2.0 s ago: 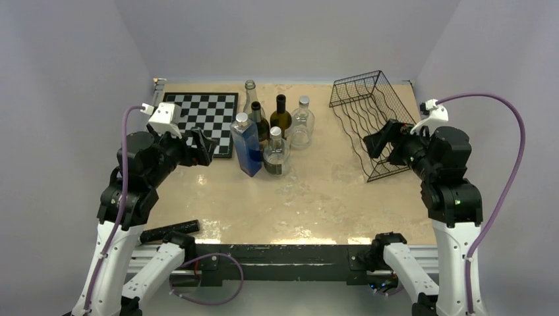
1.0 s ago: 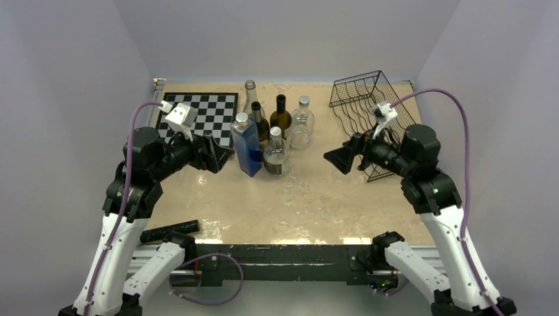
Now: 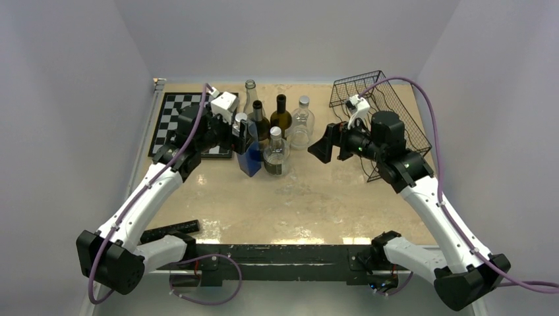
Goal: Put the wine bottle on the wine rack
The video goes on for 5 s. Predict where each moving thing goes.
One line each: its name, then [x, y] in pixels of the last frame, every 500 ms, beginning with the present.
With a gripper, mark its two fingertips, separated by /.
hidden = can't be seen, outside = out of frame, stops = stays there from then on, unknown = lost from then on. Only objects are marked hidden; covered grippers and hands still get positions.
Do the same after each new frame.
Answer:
blue square glass bottle: [247, 146] [247, 146] [247, 146] [237, 157] [233, 158] [232, 156] [230, 153] [227, 150] [225, 148] [252, 137] [261, 146]
robot's left gripper: [232, 126]/[254, 138] [235, 128]/[255, 139] [238, 129]/[252, 137] [230, 138]/[245, 147] [223, 138]/[238, 148] [221, 135]/[236, 146] [220, 134]/[235, 145] [215, 135]/[230, 146] [214, 138]/[230, 150] [179, 133]/[206, 155] [188, 132]/[213, 160]
robot's right gripper: [309, 148]/[329, 140] [310, 149]/[330, 141] [309, 151]/[328, 142] [294, 166]/[309, 149] [250, 179]/[267, 154] [232, 178]/[251, 153] [227, 173]/[246, 152] [227, 173]/[246, 151] [238, 170]/[251, 152] [271, 144]/[283, 128] [278, 140]/[285, 128]

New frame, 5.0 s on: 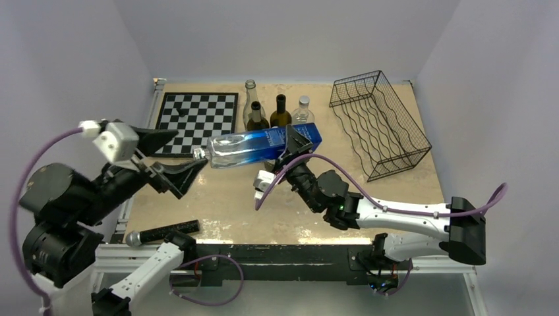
blue square glass bottle: [261, 146] [260, 163] [259, 174] [258, 175] [257, 175] [245, 163] [238, 154] [262, 157] [303, 174] [328, 173] [339, 172]
robot's left gripper: [180, 130]/[207, 157] [233, 159]/[245, 182] [237, 167]/[246, 189] [241, 170]/[250, 191] [241, 173]/[248, 189] [226, 163]/[238, 179] [216, 159]/[230, 173] [247, 158]/[258, 172] [286, 176]/[296, 189] [312, 174]/[321, 187] [324, 172]/[333, 185]
robot's right gripper: [278, 139]/[285, 126] [275, 153]/[278, 141] [276, 164]/[276, 151] [275, 165]/[274, 152] [275, 165]/[274, 151] [272, 160]/[277, 138] [286, 161]/[304, 134] [336, 139]/[364, 131] [364, 158]/[387, 163] [369, 164]/[390, 169] [371, 165]/[391, 171]

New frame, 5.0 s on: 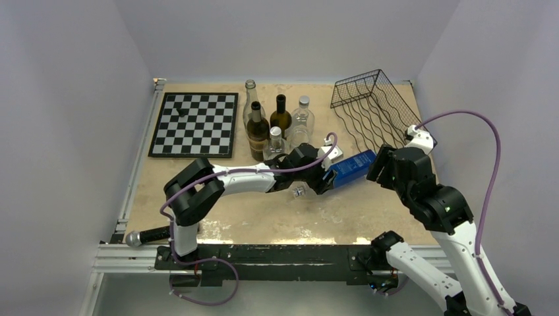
blue square glass bottle: [340, 172] [344, 172] [358, 169] [374, 162] [380, 160] [383, 159] stops
robot's left gripper: [325, 173]/[334, 185] [327, 175]/[335, 188] [338, 171]/[347, 183] [359, 163]/[368, 175] [366, 161]/[376, 172] [368, 161]/[377, 172] [373, 150]/[386, 166] [364, 154]/[377, 172] [357, 163]/[369, 182] [354, 165]/[365, 182] [353, 170]/[362, 181]
robot's right gripper: [370, 165]/[391, 171] [369, 167]/[390, 173] [367, 168]/[387, 174] [365, 176]/[386, 182] [368, 180]/[388, 187] [369, 181]/[390, 188] [369, 181]/[390, 188] [367, 181]/[393, 188] stops

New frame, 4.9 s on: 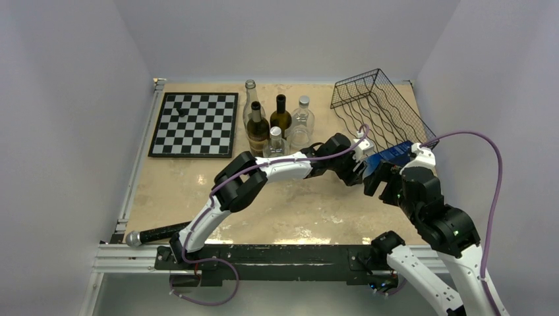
blue square glass bottle: [384, 161] [387, 158] [390, 159] [393, 159] stops
wine bottle with brown label: [259, 134] [259, 134] [259, 134] [259, 134] [259, 134] [259, 134] [259, 134] [259, 134] [259, 134] [259, 134] [243, 139]
robot's left gripper: [353, 170]/[362, 181] [357, 172]/[367, 181] [360, 171]/[369, 181] [366, 166]/[375, 179] [369, 169]/[380, 181] [362, 173]/[377, 191] [336, 160]/[353, 180] [259, 141]/[286, 153] [235, 121]/[257, 124] [254, 109]/[263, 111] [241, 112]/[250, 114]
robot's right gripper: [365, 178]/[392, 185] [364, 178]/[391, 185] [363, 179]/[389, 185] [362, 179]/[388, 185] [362, 179]/[388, 185] [363, 179]/[389, 186] [359, 171]/[387, 175] [338, 162]/[363, 161] [328, 160]/[351, 158] [330, 165]/[354, 163] [330, 168]/[354, 166]

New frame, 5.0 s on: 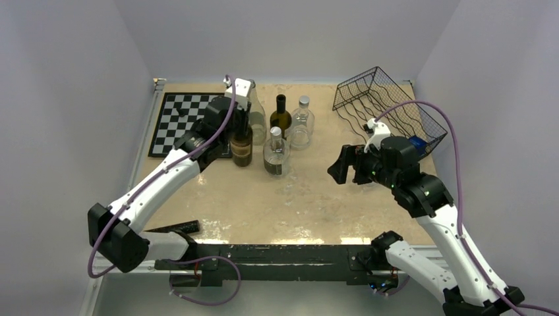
wine bottle with brown label: [241, 140] [241, 160] [259, 179] [263, 181] [263, 177] [261, 172] [264, 169] [280, 147] [288, 134] [295, 127] [275, 156]
robot's left gripper: [238, 114]/[246, 117] [238, 132]/[246, 138] [258, 149]/[263, 157] [266, 147]/[271, 155] [267, 142]/[271, 151] [260, 138]/[265, 147] [256, 136]/[261, 145] [240, 125]/[259, 152] [205, 129]/[229, 155] [200, 113]/[226, 141] [231, 123]/[251, 154]
robot's right gripper: [329, 169]/[352, 166] [286, 187]/[303, 170] [267, 187]/[282, 163] [259, 198]/[270, 170] [255, 199]/[266, 177] [249, 197]/[262, 174] [257, 192]/[269, 171] [287, 160]/[305, 140] [305, 139]/[326, 124] [316, 136]/[336, 120] [299, 161]/[308, 143]

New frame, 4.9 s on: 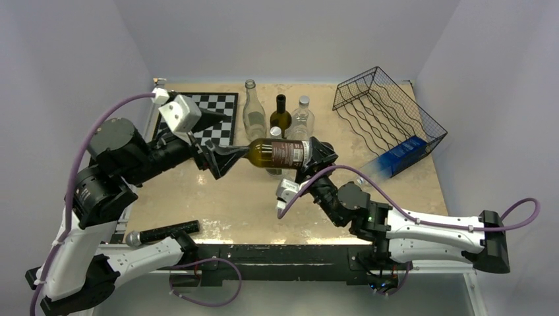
wine bottle with brown label: [275, 154] [277, 166] [279, 179] [279, 184] [279, 186] [280, 187] [284, 187] [285, 187] [283, 182] [292, 175] [316, 168]
robot's left gripper: [227, 116]/[248, 146] [242, 162]/[250, 192] [249, 182]/[252, 197] [251, 185]/[254, 199] [251, 188]/[253, 201] [251, 192]/[253, 204] [255, 193]/[256, 202] [255, 193]/[257, 202] [252, 190]/[256, 199] [257, 187]/[261, 195] [291, 184]/[296, 190]
robot's right gripper: [299, 155]/[309, 138] [298, 175]/[304, 155] [302, 177]/[307, 157] [304, 183]/[307, 161] [304, 186]/[307, 163] [304, 187]/[306, 164] [308, 187]/[310, 165] [309, 189]/[311, 166] [295, 193]/[301, 164] [306, 188]/[323, 155] [339, 152]/[367, 140]

